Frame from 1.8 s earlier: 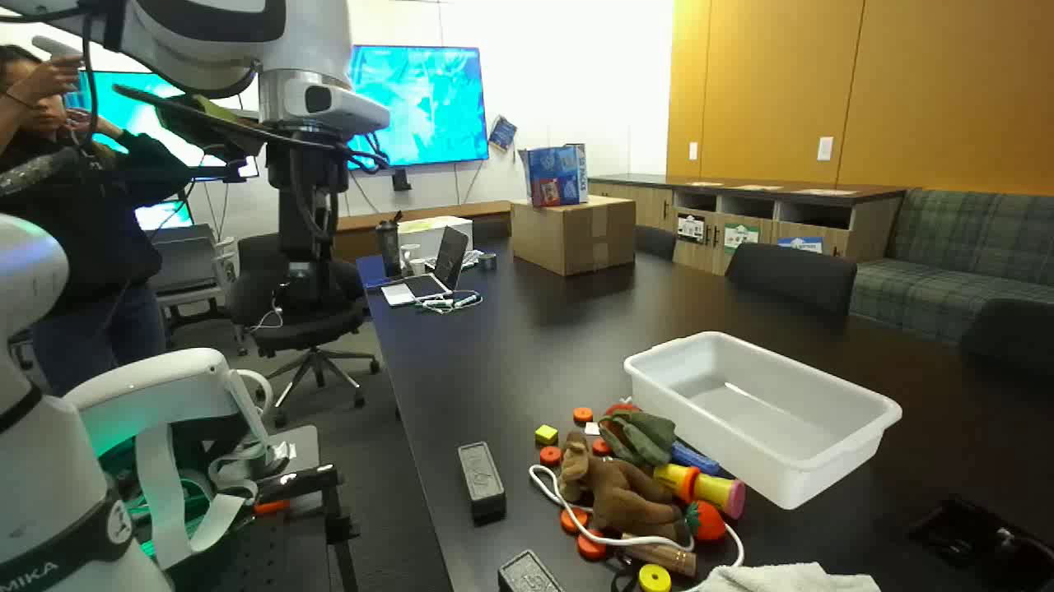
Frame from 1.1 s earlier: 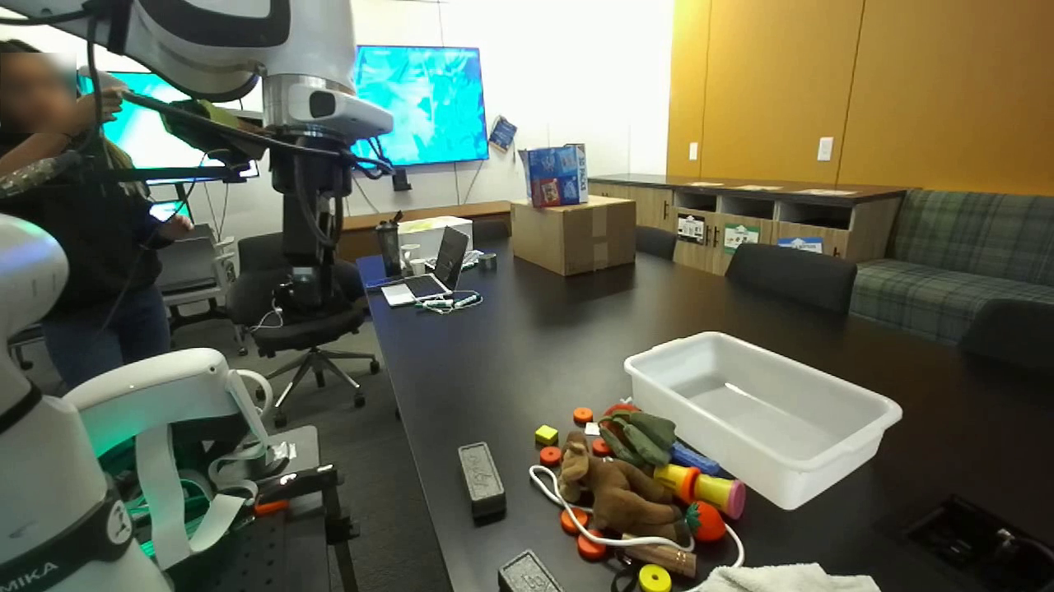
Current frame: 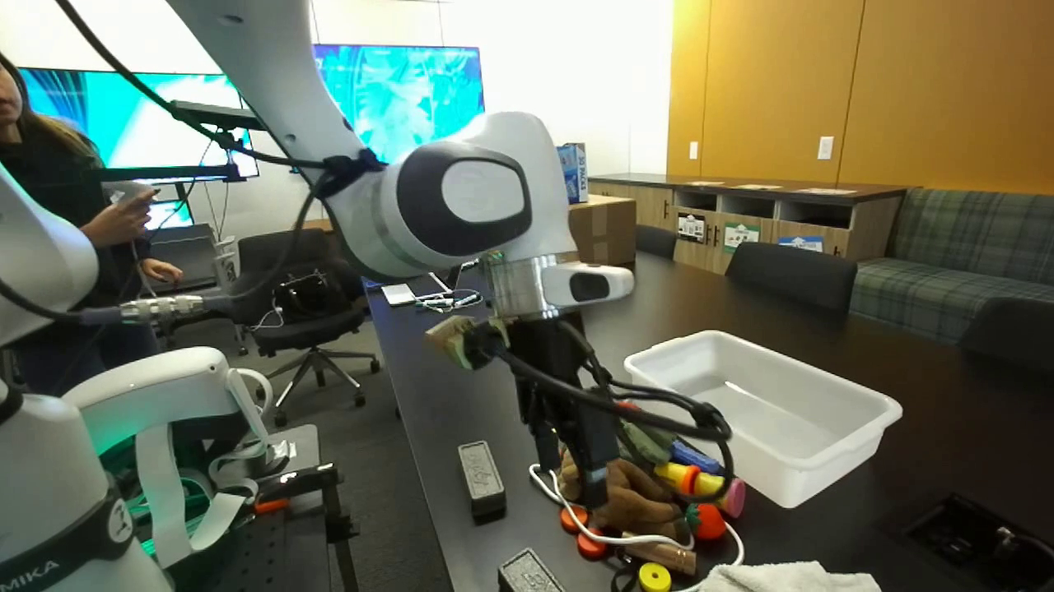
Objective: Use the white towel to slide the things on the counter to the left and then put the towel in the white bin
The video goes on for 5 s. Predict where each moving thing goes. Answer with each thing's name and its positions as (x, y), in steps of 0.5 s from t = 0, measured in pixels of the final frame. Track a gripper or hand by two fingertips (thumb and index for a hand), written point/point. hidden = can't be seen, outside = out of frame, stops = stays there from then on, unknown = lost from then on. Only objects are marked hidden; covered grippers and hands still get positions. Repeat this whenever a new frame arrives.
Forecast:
white towel: (784, 585) (784, 585) hidden hidden hidden hidden hidden hidden hidden (459, 534) (430, 468)
grey board eraser: (481, 480) (481, 480) (481, 480) (481, 480) (481, 480) (481, 480) (481, 480) hidden hidden hidden (518, 428)
hand on the left: (143, 192)/(158, 194) (134, 245)/(149, 250) (123, 265)/(131, 273) (116, 273)/(122, 281) outside outside outside outside (153, 222)/(174, 229) (200, 216)/(220, 222) (224, 201)/(242, 205)
hand on the right: (166, 278)/(183, 273) (164, 283)/(178, 281) (160, 289)/(176, 286) (160, 291)/(176, 288) (158, 295)/(173, 292) (153, 294)/(168, 291) (149, 291)/(164, 288) (154, 286)/(169, 284) (158, 280)/(172, 278) (161, 274)/(176, 270) (165, 268)/(179, 264)
gripper: (594, 497)/(550, 466) outside/(642, 572) outside outside outside outside outside outside outside (425, 542)/(422, 540) (413, 450)/(411, 449)

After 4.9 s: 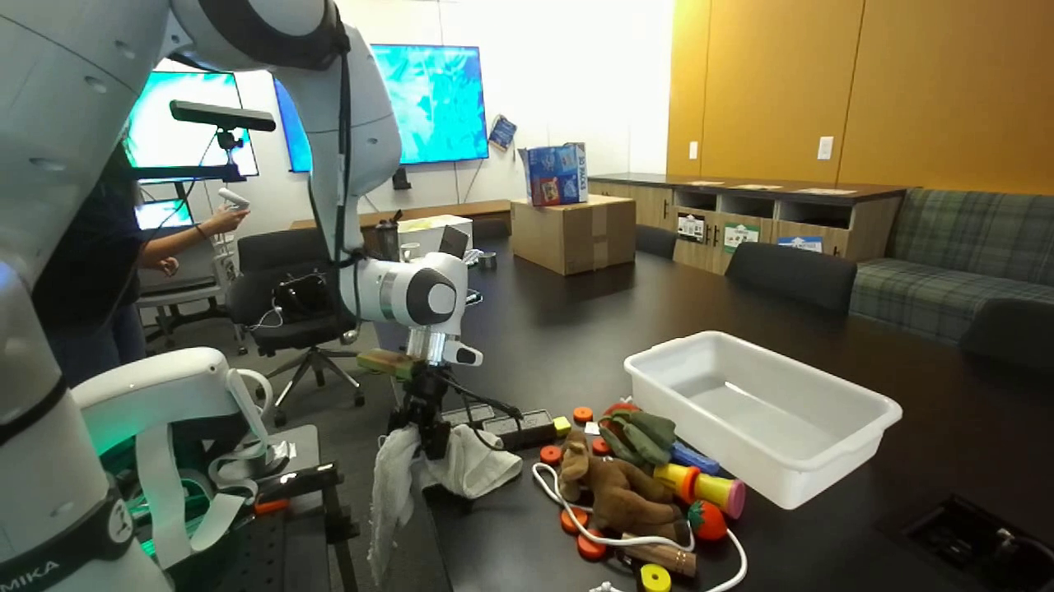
white towel: (430, 480) (429, 434) (460, 422) (540, 463) (619, 503) (695, 540) (771, 577) (713, 574) (586, 531) (503, 469) (488, 450)
grey board eraser: (517, 431) (520, 421) (522, 414) (522, 414) (522, 414) (522, 414) (522, 414) (522, 414) (509, 396) (490, 376) hidden
brown plush animal: (619, 492) (619, 492) (619, 492) (619, 492) (619, 492) (619, 492) (619, 492) (605, 484) (550, 428) (536, 392) (533, 385)
green and orange plush toy: (636, 433) (636, 433) (636, 433) hidden hidden hidden (636, 433) (636, 433) (622, 406) (601, 400) (599, 401)
yellow tub with orange lid: (677, 480) (677, 480) (677, 480) hidden hidden hidden hidden (677, 480) (664, 470) (640, 458) (642, 460)
red plush strawberry: (705, 521) (705, 521) (705, 521) (705, 521) (705, 521) hidden hidden (705, 516) (667, 495) (593, 446) (575, 436)
white rope: (632, 536) (632, 536) (632, 536) (632, 536) (632, 536) (632, 536) (632, 536) (603, 519) (537, 454) (517, 425) (511, 419)
yellow round bead: (654, 579) (654, 579) (654, 579) (654, 579) (654, 579) (654, 579) (654, 579) (628, 564) (545, 492) hidden hidden
orange round bead: (573, 520) (573, 520) (573, 520) hidden hidden hidden (573, 520) (572, 518) (520, 490) (463, 439) (448, 423)
orange round bead: (591, 546) (591, 546) (591, 546) hidden hidden hidden (591, 546) (584, 541) (525, 511) (468, 453) (453, 434)
hand on the left: (229, 211)/(247, 214) (211, 177)/(227, 180) (195, 162)/(211, 166) (181, 177)/(197, 183) (166, 192)/(184, 201) (175, 218)/(194, 225) (183, 243)/(203, 248) (212, 233)/(230, 238) (235, 224)/(254, 229) (257, 222)/(274, 226) (219, 204)/(235, 208)
hand on the right: (165, 268)/(178, 265) (167, 266)/(181, 263) (166, 267)/(181, 264) (162, 273)/(177, 271) (158, 280)/(173, 278) (164, 280)/(179, 279) (170, 281)/(185, 279) (176, 278)/(191, 277) (183, 275)/(198, 273) stops
gripper: (414, 471)/(412, 470) (412, 410)/(410, 410) (430, 387)/(428, 387) (473, 397)/(471, 397) (616, 477)/(613, 477) (781, 590)/(777, 590) outside outside (599, 517)/(598, 517) (521, 457)/(521, 457) (482, 419)/(481, 418)

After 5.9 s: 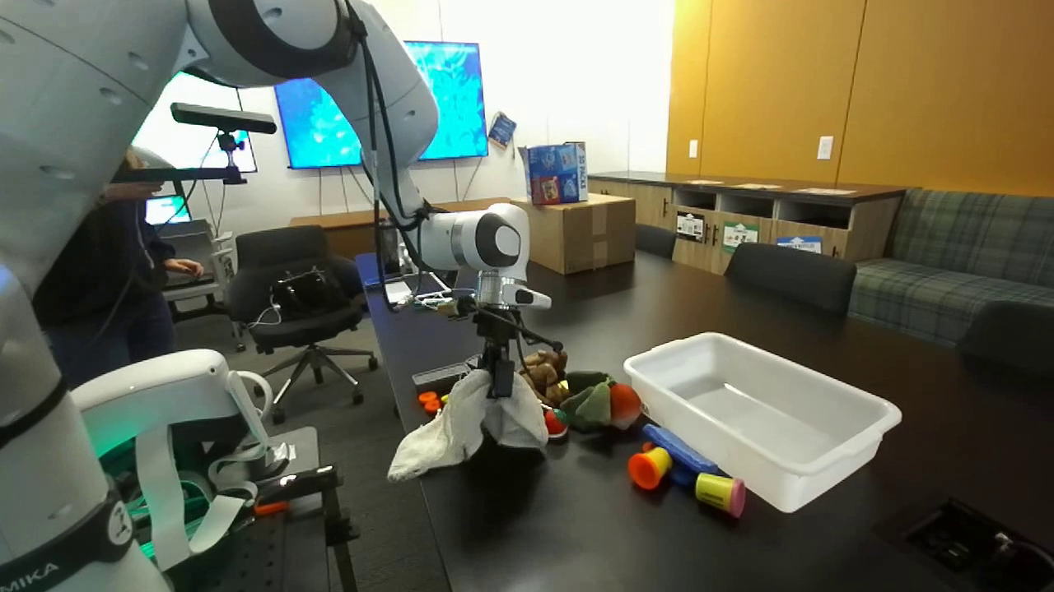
white towel: (471, 423) (514, 499) (683, 562) (703, 560) (722, 558) (683, 516) (636, 468) (590, 420) (568, 385) (551, 350) (585, 321)
grey board eraser: hidden (491, 370) (487, 370) (487, 370) (487, 370) (483, 368) (478, 366) (472, 363) (455, 360) (440, 357) (440, 357)
grey board eraser: (441, 378) (441, 378) (441, 378) (441, 378) (441, 378) (438, 377) (435, 376) (430, 375) (414, 375) (399, 375) (399, 375)
brown plush animal: (530, 377) (527, 378) (527, 378) (527, 378) (527, 378) (521, 378) (515, 378) (508, 378) (490, 371) (473, 365) (473, 365)
green and orange plush toy: (599, 403) (599, 403) (599, 403) (599, 403) (599, 403) (593, 388) (585, 370) (577, 353) (569, 347) (561, 340) (560, 339)
yellow tub with orange lid: (649, 465) (649, 465) (649, 465) (649, 465) (649, 465) (615, 451) (575, 435) (537, 419) (517, 407) (497, 396) (497, 396)
yellow tub with pink lid: (720, 492) (720, 492) (720, 492) (719, 488) (718, 484) hidden hidden hidden hidden (521, 365) (524, 365)
blue sponge: (680, 451) (680, 451) (680, 451) (680, 450) (680, 449) hidden hidden hidden hidden hidden (578, 368)
red plush strawberry: (552, 424) (550, 424) (547, 424) (545, 424) (544, 423) (548, 425) (553, 428) (556, 431) (525, 426) (496, 423) (496, 423)
white rope: (504, 413) (504, 413) (504, 413) (504, 413) (504, 413) (500, 411) (496, 409) (492, 408) (478, 405) (466, 403) (466, 403)
hand on the left: (145, 169)/(160, 176) (167, 197)/(188, 205) (219, 214)/(239, 220) (241, 221)/(258, 226) (262, 228)/(277, 231) (267, 218)/(280, 221) (268, 206)/(280, 208) (268, 192)/(278, 194) (242, 169)/(254, 170) (215, 142)/(228, 144) (181, 89)/(196, 91)
gripper: (493, 409)/(492, 408) (539, 491)/(538, 490) (694, 585)/(693, 584) (780, 573)/(780, 572) (774, 557)/(774, 556) (739, 497)/(739, 496) (676, 446)/(676, 445) (580, 396)/(581, 395) (531, 360)/(531, 359) (553, 322)/(553, 321) (595, 291)/(596, 291)

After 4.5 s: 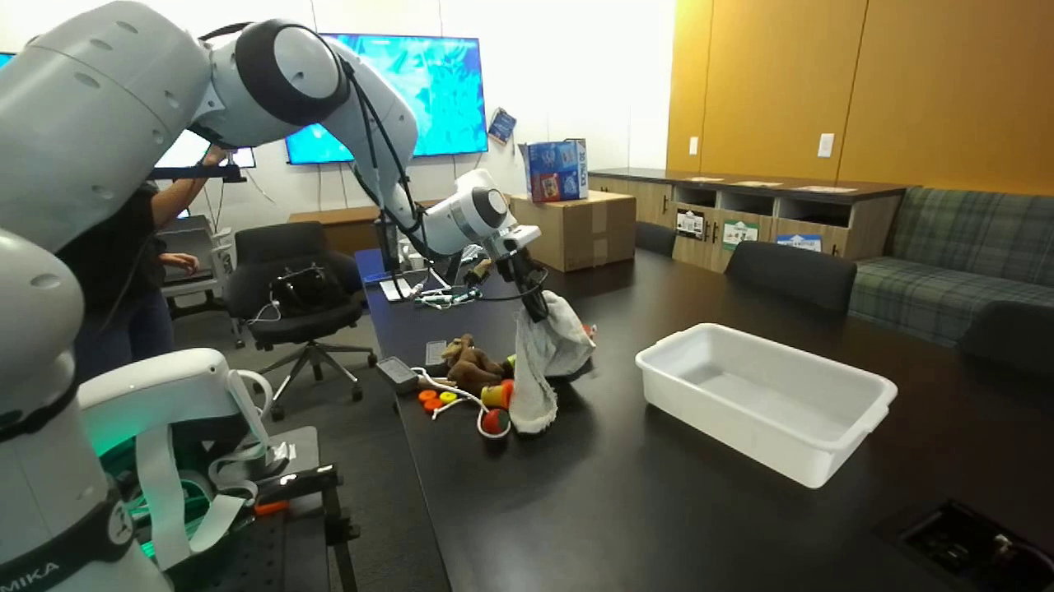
white towel: (548, 352) (583, 323) (609, 291) (622, 274) (612, 293) (600, 315) (570, 366) (525, 443) (487, 496) (469, 480) (473, 435)
hand on the left: (217, 146)/(231, 148) (180, 90)/(194, 92) (204, 81)/(221, 84) (255, 78)/(270, 79) (236, 99)/(252, 101) (212, 122)/(230, 125) (195, 154)/(214, 159) (183, 194)/(204, 201) (183, 212)/(205, 219) (213, 216)/(231, 219) (239, 207)/(254, 208)
hand on the right: (184, 265)/(199, 263) (191, 263)/(206, 262) (216, 268)/(231, 266) (234, 267)/(249, 263) (239, 268)/(254, 265) (242, 269)/(258, 267) (239, 271)/(255, 269) (231, 272)/(246, 271) (221, 273)/(236, 271) (212, 275)/(227, 274) (206, 278)/(219, 276)
gripper: (550, 324)/(550, 324) (593, 293)/(593, 293) (620, 253)/(620, 253) (629, 233)/(629, 233) (666, 229)/(666, 228) (640, 270)/(639, 269) (583, 339)/(582, 338) (543, 424)/(542, 423) (474, 501)/(473, 500) (452, 479)/(450, 479) (465, 433)/(463, 433)

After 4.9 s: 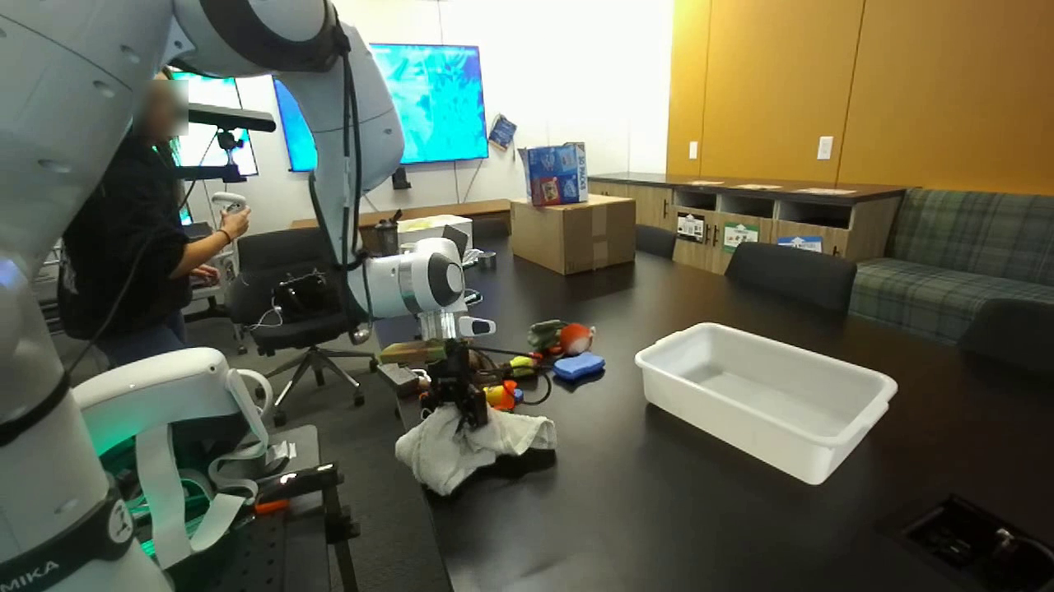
white towel: (468, 444) (486, 412) (493, 395) (499, 373) (514, 337) (554, 291) (636, 260) (718, 271) (760, 385) (767, 410) (767, 411)
hand on the left: (234, 211)/(249, 212) (252, 197)/(267, 197) (267, 188)/(281, 188) (277, 171)/(289, 171) (281, 138)/(293, 137) (299, 111)/(310, 109) (335, 93)/(348, 90) (386, 120)/(400, 114) outside outside outside
hand on the right: (206, 278)/(219, 276) outside outside (199, 271)/(211, 270) (205, 267)/(219, 267) (222, 269)/(236, 268) (236, 272)/(248, 270) (244, 274)/(257, 274) (244, 276)/(259, 275) (241, 276)/(257, 275) (226, 276)/(240, 275)
gripper: (460, 444)/(458, 444) (480, 407)/(478, 407) (488, 383)/(486, 383) (494, 357)/(492, 357) (503, 310)/(502, 310) (546, 263)/(545, 263) (633, 227)/(632, 227) (717, 230)/(716, 230) (757, 294)/(745, 292) (756, 308)/(733, 305) (715, 303)/(683, 302)

